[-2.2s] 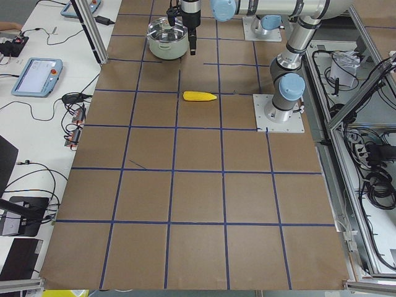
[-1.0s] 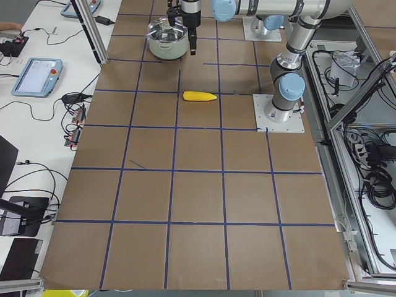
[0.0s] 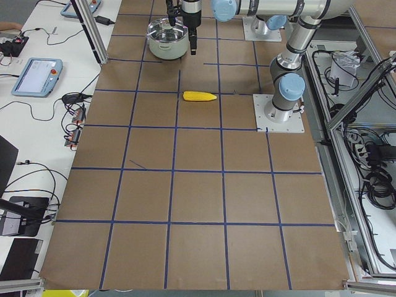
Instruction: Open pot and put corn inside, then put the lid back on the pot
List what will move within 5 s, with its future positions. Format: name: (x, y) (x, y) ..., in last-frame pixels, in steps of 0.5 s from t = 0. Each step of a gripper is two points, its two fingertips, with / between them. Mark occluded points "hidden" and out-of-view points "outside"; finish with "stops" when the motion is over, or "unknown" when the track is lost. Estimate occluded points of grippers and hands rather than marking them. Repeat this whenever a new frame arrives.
glass pot lid: (167, 29) (167, 29) (167, 29) (167, 29) (167, 29) (167, 29) (167, 29) (167, 29) (167, 29) (175, 22) (184, 12)
robot's left gripper: (193, 55)/(192, 43) (194, 55)/(193, 43) (194, 56)/(193, 45) (195, 57)/(194, 46) (193, 63)/(192, 51) (190, 73)/(190, 61) (191, 78)/(191, 66) (195, 87)/(195, 75) (196, 92)/(196, 80) (195, 99)/(196, 87) (193, 103)/(194, 93)
robot's right gripper: (170, 22)/(169, 13) (170, 24)/(168, 16) (169, 26)/(167, 18) (169, 27)/(167, 20) (169, 28)/(168, 21) (168, 28)/(167, 20) (167, 28)/(165, 20) (166, 28)/(165, 21) (167, 27)/(166, 22) (170, 20)/(169, 15) (185, 2)/outside

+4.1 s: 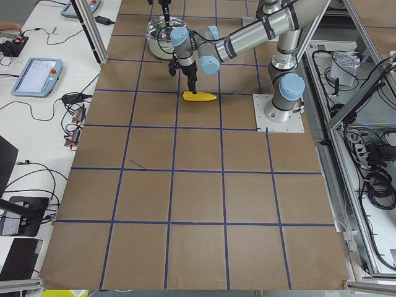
yellow corn cob: (199, 97) (198, 94) (196, 92) (195, 90) (183, 62) (172, 34) (167, 32) (164, 36) stops
glass pot lid: (167, 29) (177, 20) (186, 10) (195, 1) hidden hidden hidden hidden hidden hidden (169, 17)
robot's left gripper: (195, 93)/(196, 81) (194, 101)/(195, 89) (193, 102)/(193, 94) (188, 91)/(188, 87) (179, 59)/(179, 55) (166, 36)/(166, 33) (158, 30)/(159, 27) (157, 34)/(159, 25) (158, 38)/(161, 28) (166, 50)/(169, 39) (181, 61)/(184, 49)
robot's right gripper: (167, 26)/(166, 22) (171, 16)/(170, 11) (189, 0)/outside outside outside outside outside outside outside (185, 3)/outside (172, 12)/(171, 7)

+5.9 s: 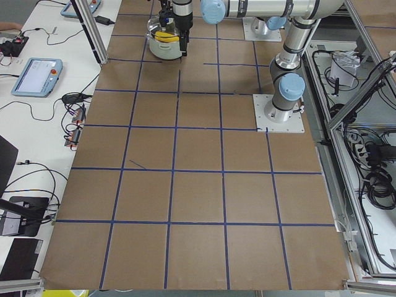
robot's right gripper: (167, 22)/(166, 18) (167, 25)/(166, 20) (168, 25)/(167, 21) (168, 25)/(167, 20) (168, 26)/(167, 21) (168, 26)/(166, 21) (167, 24)/(165, 15) (178, 12)/(176, 3) (176, 9)/(175, 1) (168, 12)/(168, 3) (166, 17)/(166, 8)

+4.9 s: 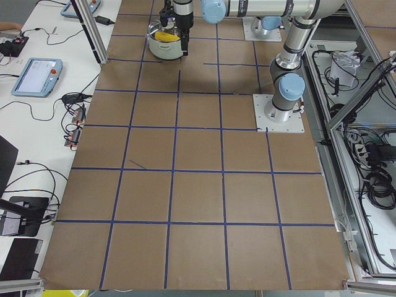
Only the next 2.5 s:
robot's right gripper: (166, 17)/(166, 8) (167, 18)/(166, 10) (166, 13)/(166, 4) (178, 6)/outside outside outside

